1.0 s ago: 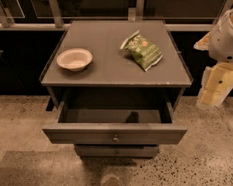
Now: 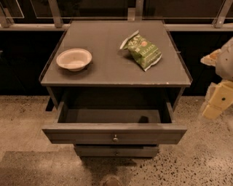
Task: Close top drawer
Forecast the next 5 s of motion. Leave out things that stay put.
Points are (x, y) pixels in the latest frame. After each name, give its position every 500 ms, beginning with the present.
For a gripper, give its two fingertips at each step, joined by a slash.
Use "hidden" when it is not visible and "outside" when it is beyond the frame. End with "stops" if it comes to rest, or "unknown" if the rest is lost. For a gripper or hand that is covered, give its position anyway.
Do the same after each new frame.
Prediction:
grey top drawer: (115, 116) (115, 116) (115, 116) (115, 116) (115, 116) (115, 116) (115, 116) (115, 115) (115, 113) (115, 110) (115, 109)
robot gripper with yellow fingers: (201, 60)/(204, 118) (199, 77)/(200, 118) (198, 94)/(197, 117) (196, 108)/(195, 118) (194, 117)/(195, 121) (185, 135)/(184, 140) (174, 144)/(174, 147) (165, 137)/(165, 140) (159, 134)/(159, 137) (160, 130)/(161, 132) (160, 129)/(161, 131)

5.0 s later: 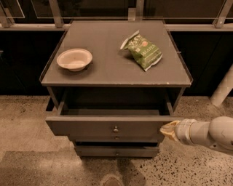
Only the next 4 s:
grey top drawer: (115, 109) (116, 104) (116, 101) (115, 98) stops
robot gripper with yellow fingers: (160, 129)/(161, 131) (160, 125)/(161, 127) (160, 121)/(161, 123) (160, 116)/(160, 118) (160, 115)/(161, 117) (160, 115)/(161, 117) (165, 117)/(166, 119) (173, 119)/(174, 122) (181, 122)/(182, 124)

